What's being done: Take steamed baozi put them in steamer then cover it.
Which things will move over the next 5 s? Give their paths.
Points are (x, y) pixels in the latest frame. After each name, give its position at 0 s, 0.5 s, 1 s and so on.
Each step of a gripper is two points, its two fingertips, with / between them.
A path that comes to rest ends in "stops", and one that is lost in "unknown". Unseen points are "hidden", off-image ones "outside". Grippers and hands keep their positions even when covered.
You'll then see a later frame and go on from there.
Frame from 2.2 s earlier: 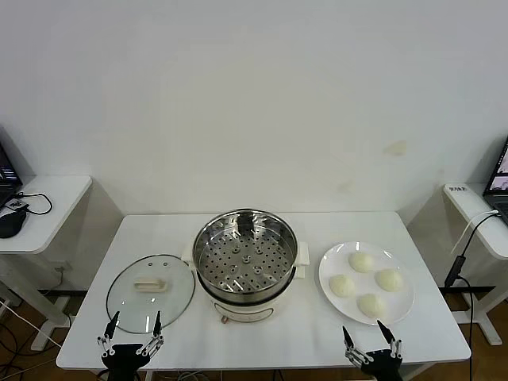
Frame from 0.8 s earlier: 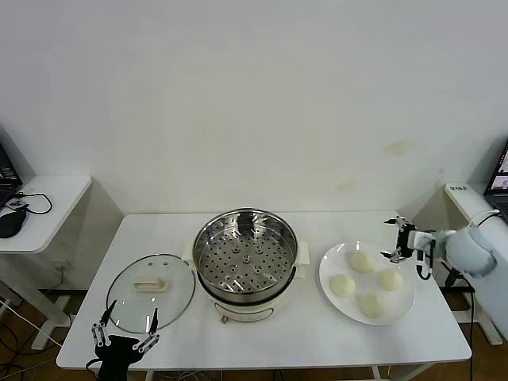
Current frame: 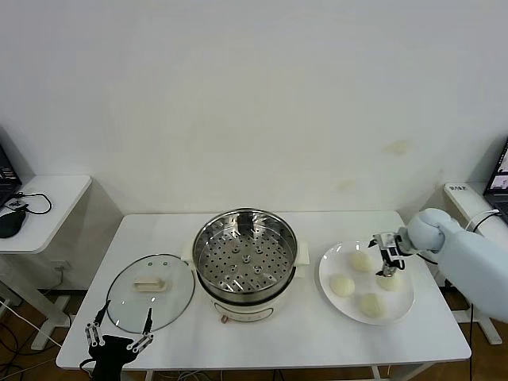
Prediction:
white baozi: (361, 261) (361, 261) (363, 256) (350, 233) (325, 198) (286, 213) (247, 228) stops
robot's left gripper: (112, 301)/(152, 309) (108, 302)/(147, 310) (105, 302)/(146, 309) (110, 301)/(150, 308) (110, 299)/(150, 306) (103, 300)/(143, 307) (98, 298)/(138, 306) (97, 298)/(137, 305) (98, 295)/(138, 303) (104, 290)/(144, 299) (111, 289)/(149, 299)
robot's right gripper: (367, 249)/(373, 274) (362, 251)/(366, 272) (364, 251)/(368, 267) (361, 219)/(365, 237) (309, 185)/(315, 205) (256, 203)/(268, 221) (239, 224)/(255, 236) (237, 223)/(255, 233) (239, 210)/(262, 228) (297, 200)/(314, 226) (351, 238)/(363, 268)

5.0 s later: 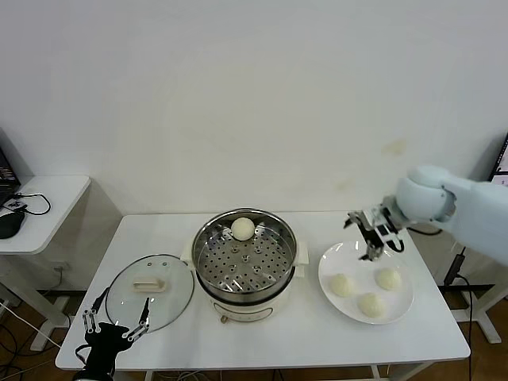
white baozi: (342, 285) (342, 285) (342, 285) (342, 284) (347, 274) (340, 236) (293, 218) (242, 230) (220, 246) (216, 250) (215, 250)
robot's left gripper: (111, 289)/(149, 299) (106, 294)/(144, 303) (101, 295)/(140, 304) (98, 295)/(137, 304) (98, 294)/(137, 303) (101, 291)/(140, 300) (98, 292)/(137, 301) (96, 292)/(135, 300) (92, 292)/(132, 299) (93, 291)/(132, 299) (101, 288)/(140, 297)
robot's right gripper: (351, 238)/(363, 268) (355, 264)/(365, 293) (346, 271)/(354, 298) (340, 275)/(345, 296) (347, 264)/(352, 283) (342, 218)/(346, 239) (282, 205)/(285, 227) (238, 222)/(240, 244) (220, 237)/(221, 259) (235, 226)/(240, 254) (303, 214)/(313, 244)

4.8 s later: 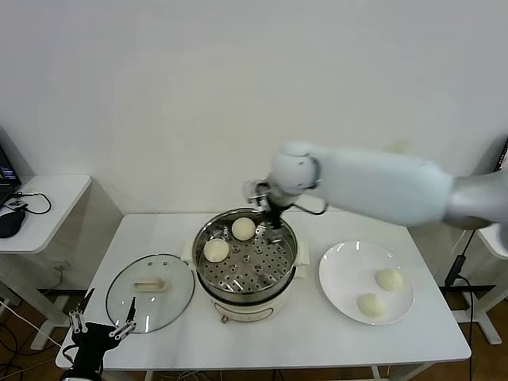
white baozi: (371, 305) (371, 305) (371, 305) (371, 305) (371, 305) (371, 301) (370, 275) (347, 246) (300, 255) (253, 264) (232, 270)
robot's left gripper: (97, 289)/(136, 298) (106, 289)/(145, 298) (109, 295)/(147, 305) (103, 298)/(141, 307) (100, 300)/(138, 309) (99, 300)/(138, 308) (101, 297)/(140, 306) (101, 294)/(140, 303) (93, 295)/(133, 304) (85, 296)/(126, 304) (84, 296)/(124, 304)
robot's right gripper: (271, 213)/(280, 242) (345, 233)/(357, 263) (371, 271)/(383, 301) (374, 288)/(386, 317) (371, 292)/(379, 316) (371, 295)/(376, 314) (372, 265)/(377, 284) (343, 206)/(348, 227) (269, 218)/(279, 238) (234, 252)/(249, 267) (223, 262)/(243, 275)

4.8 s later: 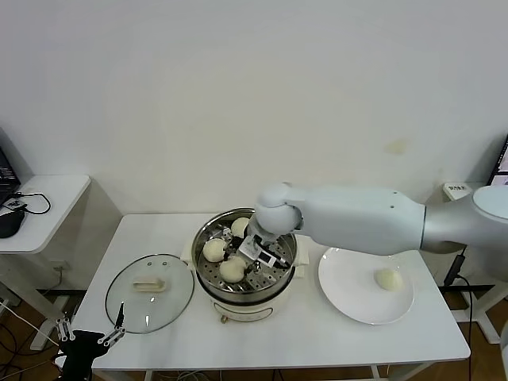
white baozi: (389, 279) (389, 279) (389, 279) (389, 279) (389, 279) (389, 279) (388, 278) (386, 268) (384, 252) (339, 223) (291, 224)
robot's left gripper: (84, 297)/(125, 304) (85, 296)/(125, 303) (91, 290)/(131, 298) (103, 289)/(141, 298) (101, 292)/(139, 302) (94, 297)/(133, 306) (92, 299)/(131, 307) (92, 298)/(130, 307) (97, 294)/(136, 303) (100, 292)/(139, 301) (99, 291)/(138, 300)
robot's right gripper: (226, 261)/(244, 274) (223, 253)/(250, 270) (276, 217)/(296, 244) (361, 234)/(374, 265) (395, 259)/(404, 289) (397, 262)/(403, 290) (388, 267)/(391, 289) (386, 268)/(389, 286) (387, 247)/(389, 265) (343, 206)/(346, 227) (287, 210)/(289, 232)

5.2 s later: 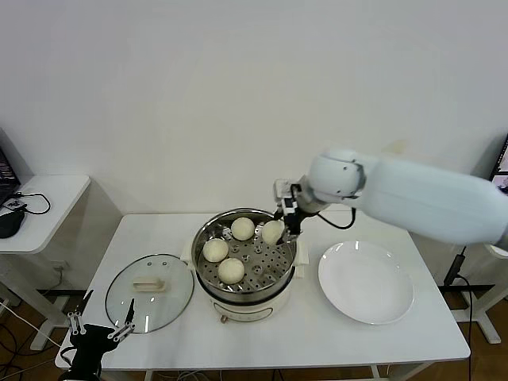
white baozi: (274, 233) (261, 250) (260, 251) (263, 250) stops
robot's left gripper: (96, 291)/(136, 300) (93, 292)/(133, 300) (92, 292)/(132, 300) (93, 292)/(132, 300) (92, 290)/(132, 298) (95, 289)/(134, 297) (97, 288)/(136, 296) (95, 282)/(133, 291) (107, 271)/(129, 290) (135, 275)/(141, 296) (145, 267)/(148, 287)
robot's right gripper: (275, 223)/(277, 244) (262, 240)/(264, 260) (263, 241)/(264, 261) (268, 240)/(270, 262) (271, 229)/(272, 258) (275, 210)/(270, 241) (299, 184)/(277, 209) (395, 207)/(360, 217) (453, 250)/(413, 251) (471, 271)/(431, 268) (478, 280)/(437, 276)

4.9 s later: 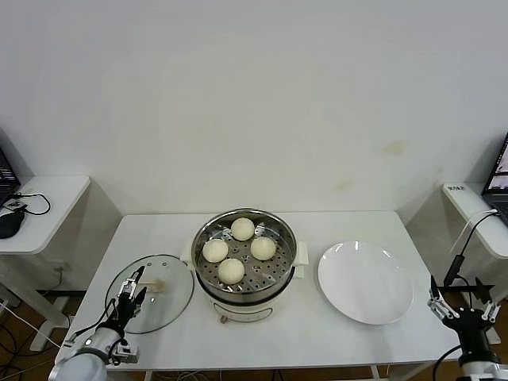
glass lid with cream handle: (150, 293) (150, 293) (149, 291) (145, 290) (129, 283) (115, 268) (165, 258) (210, 253) (229, 249) (242, 247) (244, 249)
robot's left gripper: (143, 269)/(146, 289) (148, 258)/(150, 279) (147, 260)/(149, 275) (149, 267)/(149, 270) (131, 262)/(131, 263) (102, 239)/(104, 241) (159, 229)/(160, 231) (207, 226)/(207, 228) (234, 219)/(235, 221) (243, 219)/(243, 221) (245, 223)/(245, 225)
robot's right gripper: (477, 278)/(435, 274) (480, 283)/(438, 279) (478, 284)/(437, 280) (478, 284)/(437, 280) (473, 280)/(431, 277) (455, 275)/(414, 275) (438, 275)/(399, 278) (422, 276)/(385, 281) (410, 280)/(375, 285) (408, 282)/(373, 287) (406, 283)/(371, 289)

